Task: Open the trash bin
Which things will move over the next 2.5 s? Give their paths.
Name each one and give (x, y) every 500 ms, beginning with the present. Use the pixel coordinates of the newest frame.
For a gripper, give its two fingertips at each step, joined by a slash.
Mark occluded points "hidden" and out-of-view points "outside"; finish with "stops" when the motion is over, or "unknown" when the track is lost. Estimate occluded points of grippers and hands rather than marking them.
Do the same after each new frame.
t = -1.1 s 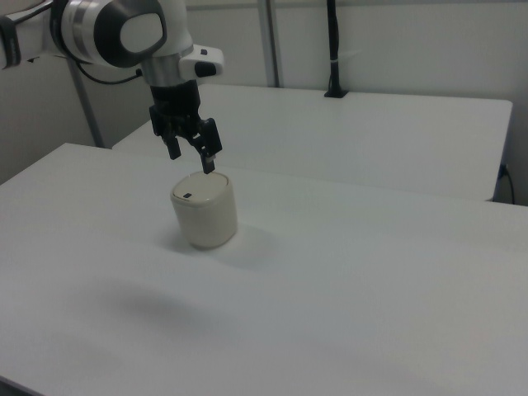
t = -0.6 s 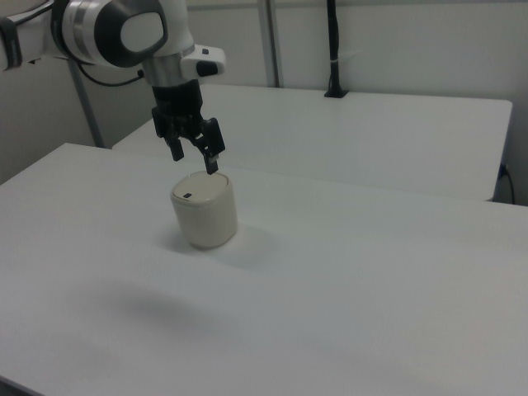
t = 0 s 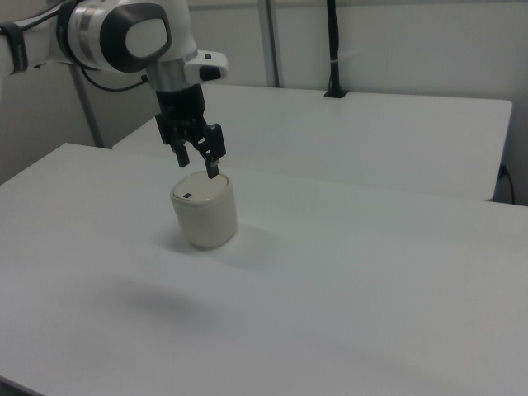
small white trash bin lid: (200, 186) (200, 186) (202, 183) (206, 173) (209, 163) (211, 158)
gripper: (215, 175)/(187, 165) (207, 175)/(202, 174) (195, 188)/(195, 188) (194, 188)/(194, 188) (190, 178)/(189, 178) (191, 167)/(167, 161)

